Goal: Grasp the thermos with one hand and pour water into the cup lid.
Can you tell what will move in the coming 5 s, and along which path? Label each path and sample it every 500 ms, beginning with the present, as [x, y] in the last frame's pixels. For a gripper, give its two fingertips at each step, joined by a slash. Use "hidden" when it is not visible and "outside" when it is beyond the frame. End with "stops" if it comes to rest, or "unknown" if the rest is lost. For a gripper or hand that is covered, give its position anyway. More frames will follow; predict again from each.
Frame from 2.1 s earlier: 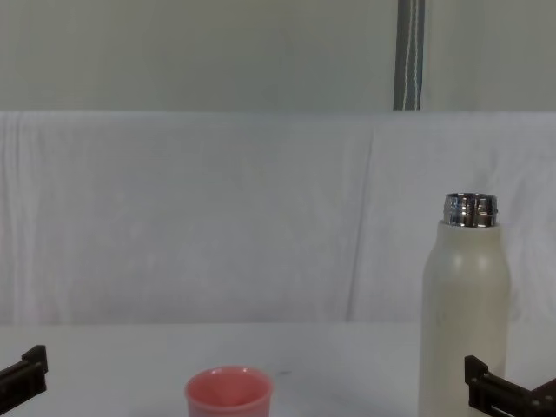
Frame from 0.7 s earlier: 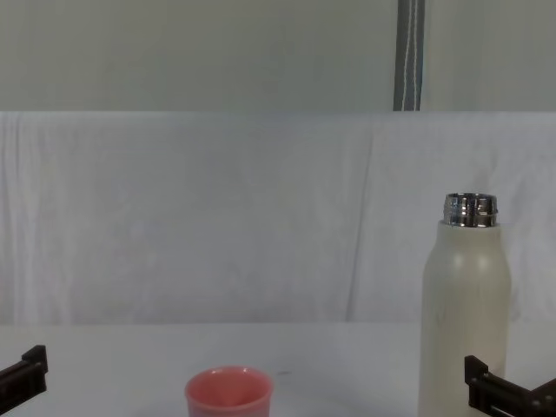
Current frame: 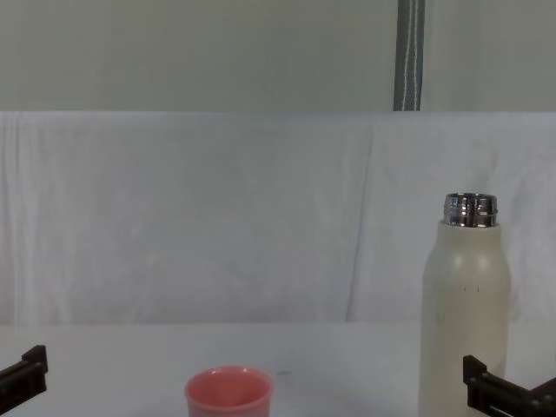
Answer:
cream thermos bottle: [465, 328] [465, 328] [465, 328] [465, 328] [465, 328] [465, 328] [465, 328] [465, 328] [464, 328] [458, 327] [451, 327]
robot's right gripper: [465, 356]/[554, 343] [472, 363]/outside [469, 372]/[554, 362] [455, 371]/[540, 359] [454, 360]/[537, 349] [443, 354]/[525, 343] [436, 344]/[517, 333] [432, 336]/[511, 326] [426, 334]/[504, 324] [415, 331]/[492, 322] [406, 330]/[483, 321]

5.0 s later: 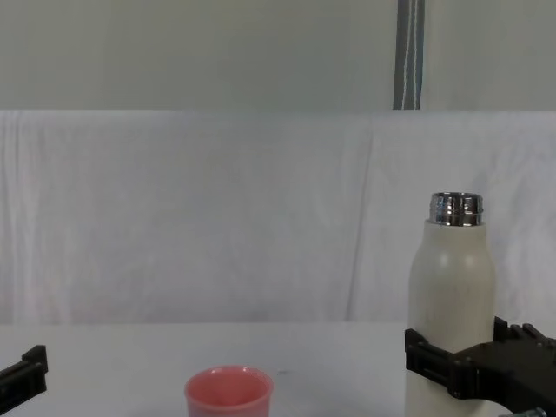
cream thermos bottle: [451, 327] [449, 327] [448, 327] [448, 327] [445, 310] [441, 290] [431, 270] [407, 253] [378, 251] [368, 257] [357, 276]
robot's right gripper: [406, 330]/[482, 321] [402, 330]/[478, 321] [400, 331]/[476, 322] [402, 331]/[474, 322] [401, 320]/[473, 309] [399, 287]/[470, 270] [394, 276]/[463, 250] [369, 272]/[430, 222] [347, 281]/[397, 217] [345, 293]/[391, 225] [336, 315]/[377, 241]

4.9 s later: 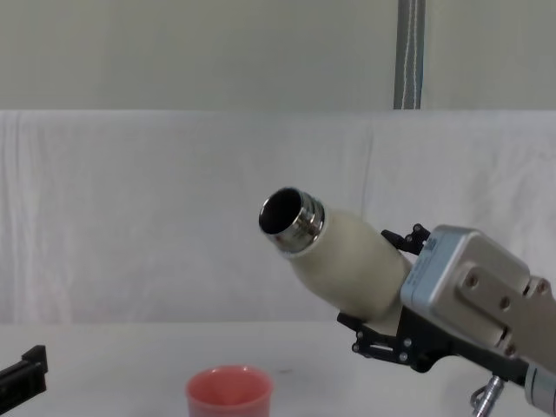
cream thermos bottle: [358, 272] [353, 292] [343, 316] [342, 319] [350, 308] [352, 310] [347, 319] [347, 317] [348, 315] [351, 315] [355, 314]
robot's right gripper: [338, 310]/[380, 237] [334, 331]/[372, 255] [324, 358]/[357, 275] [325, 363]/[356, 278] [335, 347]/[366, 265] [339, 352]/[366, 268] [336, 364]/[358, 277] [334, 365]/[356, 279] [336, 357]/[361, 275] [339, 357]/[363, 275] [347, 354]/[367, 276]

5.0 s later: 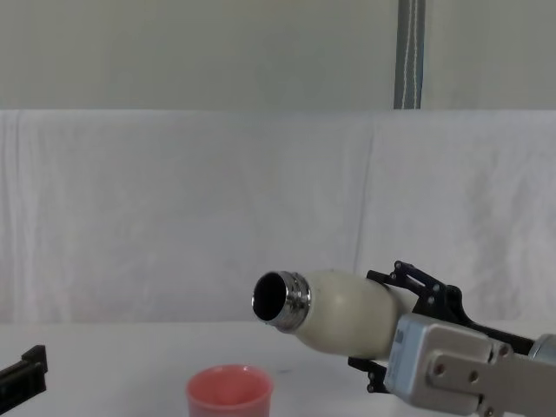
robot's right gripper: [346, 354]/[367, 276] [349, 352]/[366, 276] [347, 350]/[363, 275] [342, 353]/[354, 278] [344, 350]/[354, 275] [344, 348]/[353, 274] [343, 346]/[351, 272] [342, 347]/[349, 273] [341, 346]/[347, 272] [342, 344]/[348, 270] [345, 343]/[351, 269]

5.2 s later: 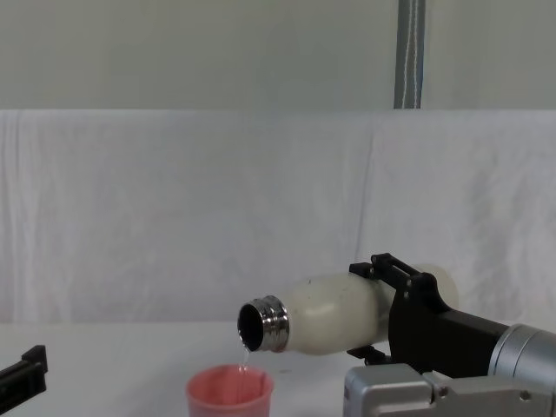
cream thermos bottle: [348, 309] [347, 307] [347, 305] [349, 305] [351, 303] [352, 290] [356, 266] [369, 257] [392, 262] [429, 276] [460, 290]
robot's right gripper: [344, 342]/[350, 268] [343, 339]/[349, 265] [343, 338]/[349, 264] [344, 338]/[350, 264] [346, 338]/[352, 264] [343, 330]/[360, 255] [340, 301]/[374, 228] [349, 298]/[390, 226] [366, 293]/[416, 229] [399, 295]/[459, 252] [418, 294]/[484, 269]

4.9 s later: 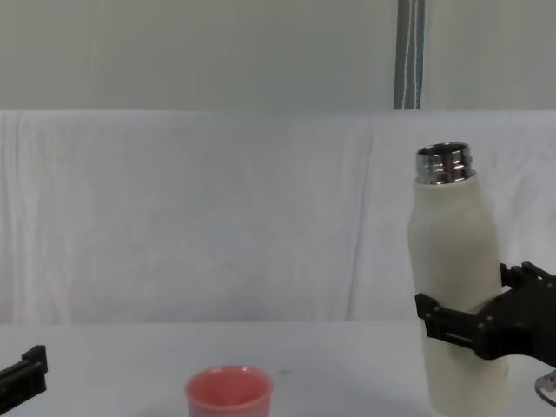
cream thermos bottle: [459, 288] [468, 299] [479, 304] [484, 309] [492, 320] [491, 327] [490, 329] [490, 329] [488, 329] stops
robot's right gripper: [416, 294]/[480, 266] [425, 301]/[491, 282] [436, 301]/[503, 287] [441, 305]/[508, 293] [449, 316]/[516, 303] [449, 324]/[516, 312] [448, 326]/[514, 313] [448, 326]/[514, 314] [447, 327]/[516, 313] [446, 318]/[517, 307] [451, 319]/[522, 310]

